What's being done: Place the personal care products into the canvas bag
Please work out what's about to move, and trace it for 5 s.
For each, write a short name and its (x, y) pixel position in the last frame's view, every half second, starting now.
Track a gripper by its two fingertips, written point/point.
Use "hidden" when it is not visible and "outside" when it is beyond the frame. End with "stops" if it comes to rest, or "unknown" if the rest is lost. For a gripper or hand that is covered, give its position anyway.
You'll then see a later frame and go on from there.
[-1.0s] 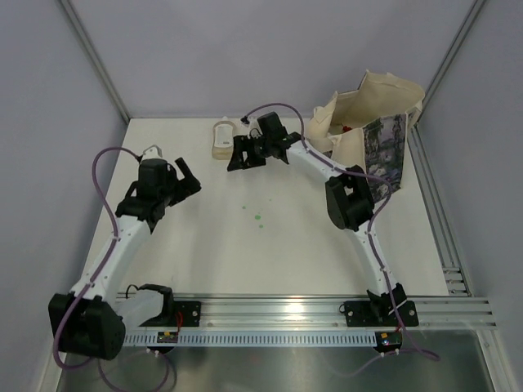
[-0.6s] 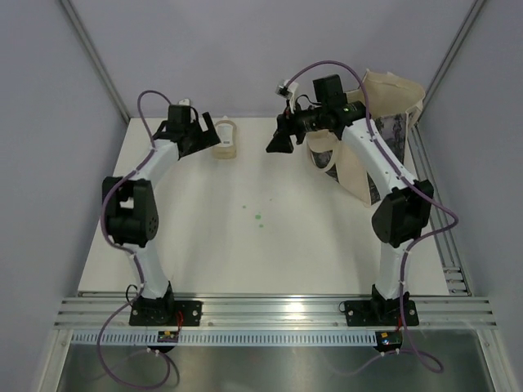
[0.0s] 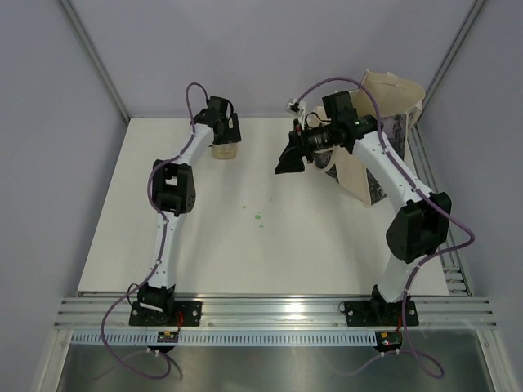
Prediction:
clear beige bottle with white label: (224, 139) (229, 160) (240, 188) (266, 222) (269, 223) (267, 221) (267, 225) (270, 236) (264, 232) (263, 220) (293, 164)
robot's left gripper: (212, 146)/(235, 142) (214, 156)/(233, 154) (227, 175)/(239, 167) (227, 196)/(242, 192) (256, 218)/(275, 232) (250, 216)/(272, 231) (254, 226)/(270, 234) (263, 241)/(274, 245) (269, 236)/(276, 236) (244, 209)/(253, 208) (195, 191)/(219, 194)
robot's right gripper: (275, 171)/(280, 160) (282, 160)/(286, 150) (279, 166)/(281, 155) (273, 200)/(273, 179) (300, 214)/(299, 187) (303, 219)/(301, 193) (307, 228)/(302, 202) (294, 240)/(279, 214) (283, 246)/(269, 224) (279, 234)/(275, 220) (273, 181)/(278, 171)

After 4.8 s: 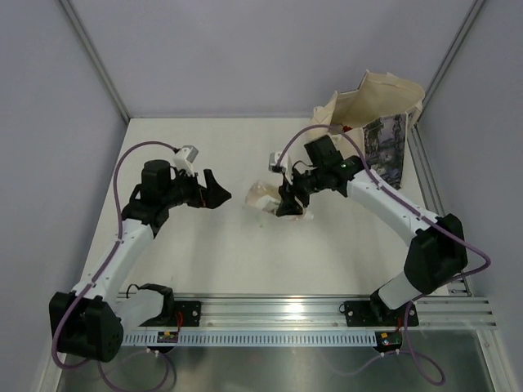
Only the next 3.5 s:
clear beige bottle with white label: (275, 202) (335, 78) (352, 98) (360, 107) (361, 118) (348, 127) stops
robot's left gripper: (210, 191)/(230, 194) (186, 205)/(211, 206) (183, 209)/(209, 210) (183, 209)/(209, 210) (182, 205)/(207, 203) (177, 204)/(202, 199) (177, 203)/(202, 198) (175, 208)/(199, 205)
robot's right gripper: (277, 213)/(279, 200) (325, 85)/(337, 80) (349, 108)/(360, 101) (362, 126)/(371, 116) (367, 128)/(388, 116) (379, 95)/(408, 88) (380, 136)/(410, 138) (381, 157)/(412, 160)

